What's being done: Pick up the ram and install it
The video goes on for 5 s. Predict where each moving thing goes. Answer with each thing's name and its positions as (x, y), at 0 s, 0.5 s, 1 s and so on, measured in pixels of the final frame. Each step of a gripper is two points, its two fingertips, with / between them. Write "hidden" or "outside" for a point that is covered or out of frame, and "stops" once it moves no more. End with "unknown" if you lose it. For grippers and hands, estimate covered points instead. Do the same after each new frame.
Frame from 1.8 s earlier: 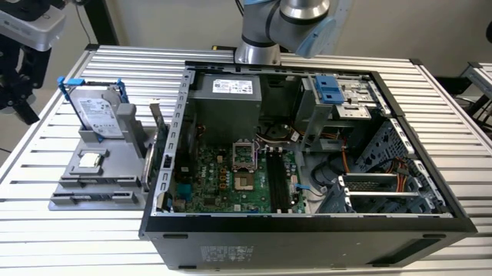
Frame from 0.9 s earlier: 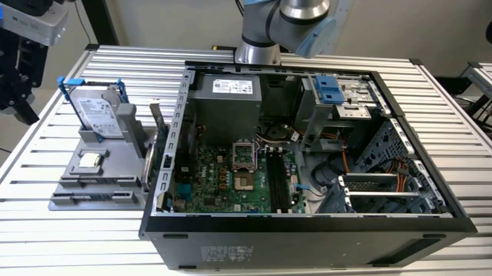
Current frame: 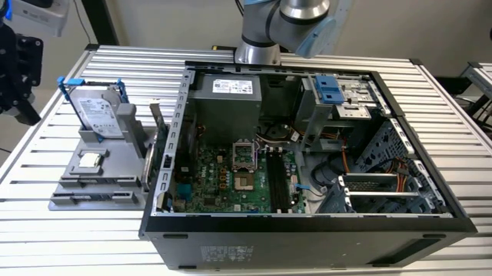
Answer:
black gripper: (35, 123)/(31, 112) (36, 123)/(31, 110) (37, 124)/(31, 109) (38, 124)/(31, 107) (38, 124)/(32, 106) (38, 124)/(32, 104) (37, 127)/(36, 107) (36, 130)/(39, 110) (35, 133)/(43, 113) (37, 136)/(45, 116) (38, 138)/(47, 118)

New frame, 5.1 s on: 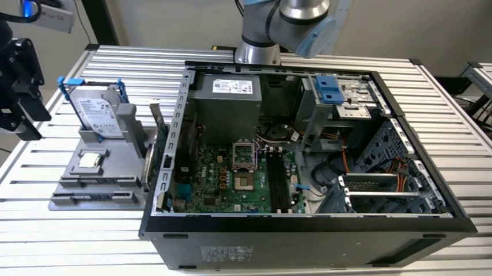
black gripper: (38, 139)/(48, 119) (41, 141)/(51, 121) (44, 142)/(54, 123) (47, 144)/(56, 125) (49, 146)/(59, 127) (52, 148)/(61, 129) (54, 150)/(64, 131) (56, 151)/(66, 133) (58, 154)/(67, 136) (60, 157)/(70, 139) (63, 160)/(72, 142)

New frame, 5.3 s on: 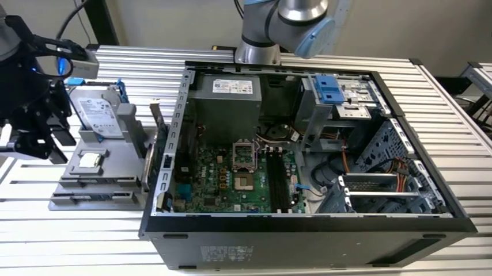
black gripper: (64, 163)/(73, 144) (66, 165)/(75, 147) (68, 169)/(77, 151) (71, 172)/(79, 155) (73, 176)/(81, 158) (75, 180)/(82, 162) (78, 183)/(84, 165) (80, 187)/(85, 169) (81, 190)/(87, 172) (82, 193)/(88, 175) (84, 196)/(90, 179)

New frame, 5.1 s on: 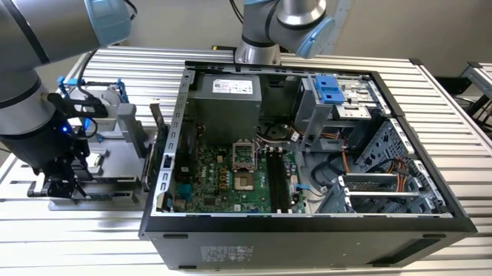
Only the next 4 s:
black gripper: (85, 196)/(91, 179) (86, 199)/(92, 182) (88, 201)/(94, 185) (90, 203)/(95, 187) (91, 202)/(95, 190) (91, 200)/(94, 193) stops

